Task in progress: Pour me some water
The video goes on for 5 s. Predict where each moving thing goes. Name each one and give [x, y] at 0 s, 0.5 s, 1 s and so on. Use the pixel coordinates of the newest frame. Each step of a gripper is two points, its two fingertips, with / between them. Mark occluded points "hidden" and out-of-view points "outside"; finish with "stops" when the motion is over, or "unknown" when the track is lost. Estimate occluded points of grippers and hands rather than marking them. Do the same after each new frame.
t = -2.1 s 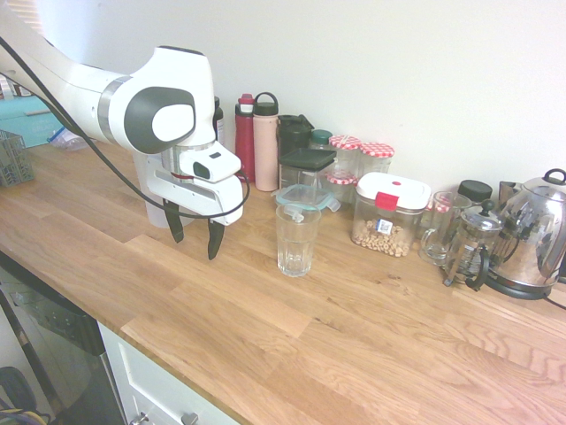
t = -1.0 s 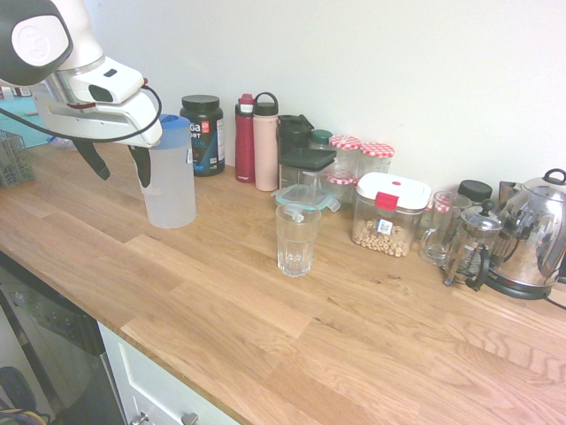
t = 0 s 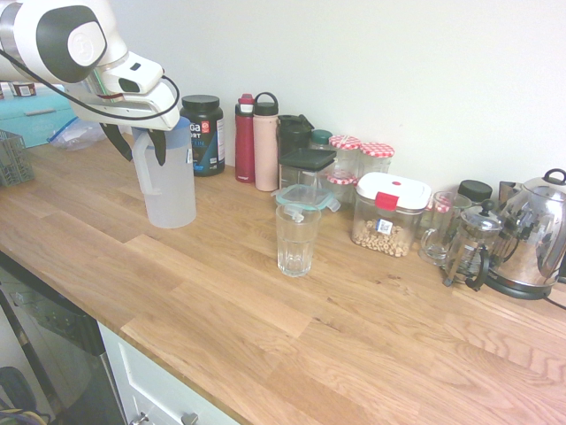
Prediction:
translucent pitcher with blue lid: [165, 172] [163, 172] [162, 173] [159, 174] [152, 176] [145, 178] [174, 200] [210, 225] [247, 242] [283, 246] [319, 250]
gripper: [164, 159]/[130, 154] [158, 160]/[137, 157] [151, 161]/[145, 161] [142, 155]/[139, 154] [126, 136]/[122, 135] [118, 158]/[114, 157] [130, 168]/[126, 167] [169, 198]/[164, 197] [265, 236]/[258, 235] [339, 235]/[333, 235] [339, 208]/[334, 209]

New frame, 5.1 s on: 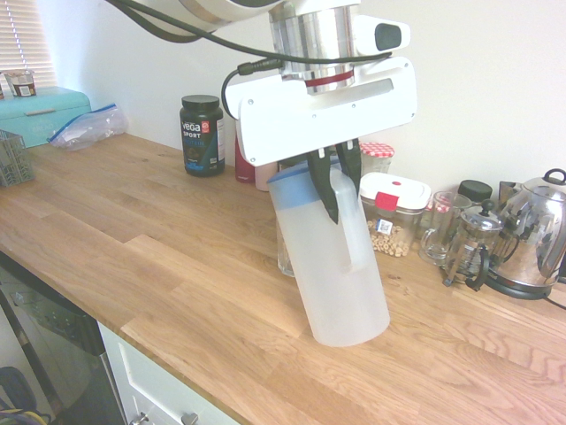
translucent pitcher with blue lid: [329, 251] [336, 250] [343, 249] [349, 248] [353, 223] [377, 165] [404, 134] [350, 143] [238, 167] [165, 150] [138, 143]
gripper: [341, 209]/[336, 210] [353, 211]/[348, 213] [355, 202]/[351, 204] [354, 199]/[350, 201] [359, 176]/[355, 179] [410, 132]/[403, 134] [435, 121]/[427, 121] [359, 134]/[351, 133] [226, 159]/[220, 158] [140, 157]/[135, 156] [112, 138]/[108, 138]

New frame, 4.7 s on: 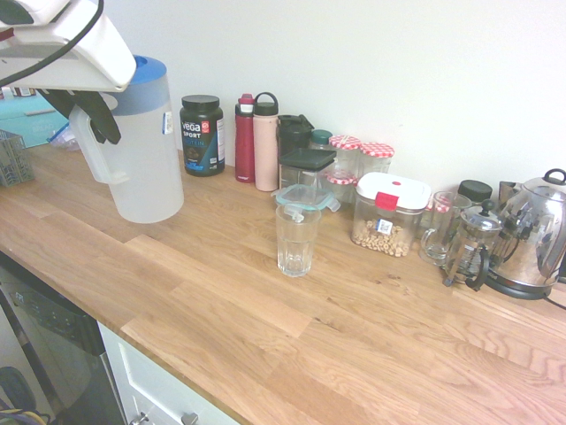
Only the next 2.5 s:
translucent pitcher with blue lid: [134, 139] [142, 146] [148, 152] [153, 158] [159, 164] [161, 167]
gripper: [117, 139]/[113, 139] [123, 143]/[119, 143] [133, 148]/[130, 148] [142, 156]/[139, 156] [145, 156]/[143, 156] [152, 152]/[142, 152]

